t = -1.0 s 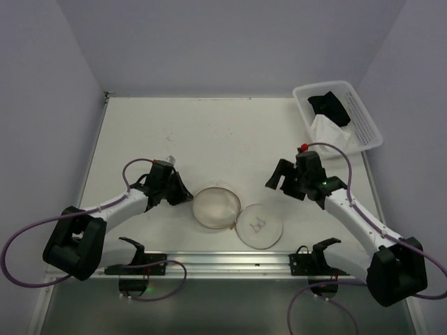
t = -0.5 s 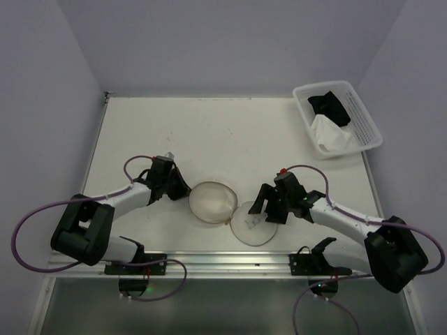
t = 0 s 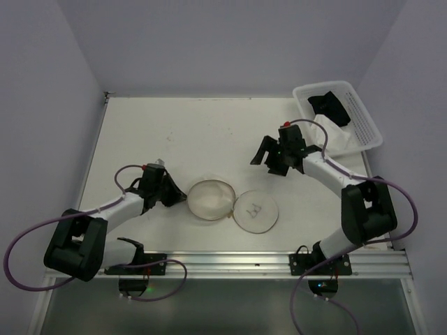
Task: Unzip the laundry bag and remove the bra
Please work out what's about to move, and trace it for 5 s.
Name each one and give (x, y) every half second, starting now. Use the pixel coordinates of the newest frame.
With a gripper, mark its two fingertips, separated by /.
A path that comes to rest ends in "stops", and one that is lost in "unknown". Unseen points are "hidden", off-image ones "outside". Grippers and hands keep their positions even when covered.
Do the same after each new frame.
round white mesh laundry bag: (232, 204) (232, 204) (230, 198) (228, 192) (226, 190) (226, 189) (226, 190) (224, 193) (218, 199) (224, 194) (225, 193)
robot's left gripper: (187, 197)/(187, 197) (187, 196)/(187, 196) (186, 196)/(186, 196) (187, 194)/(187, 194) (199, 193)/(199, 193) (206, 193)/(206, 193) (209, 194)/(209, 194) (203, 202)/(203, 202) (189, 208)/(194, 205) (166, 197)/(186, 187) (154, 180)/(177, 170)
robot's right gripper: (252, 163)/(267, 171) (270, 191)/(287, 199) (263, 207)/(276, 214) (267, 199)/(267, 199) (254, 178)/(254, 178) (231, 175)/(231, 175) (210, 181)/(210, 181) (201, 189)/(201, 189) (198, 199)/(200, 200) (197, 180)/(214, 181) (248, 141)/(270, 145)

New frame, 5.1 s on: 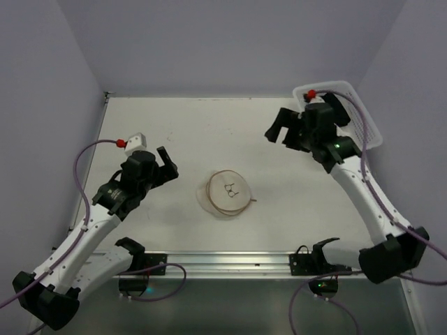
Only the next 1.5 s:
robot's left gripper: (151, 176)/(174, 167) (122, 151)/(150, 143) (89, 160)/(118, 150) (92, 163)/(121, 154)
robot's right gripper: (266, 135)/(288, 141) (341, 142)/(370, 150) (362, 168)/(395, 174) (358, 173)/(391, 177)

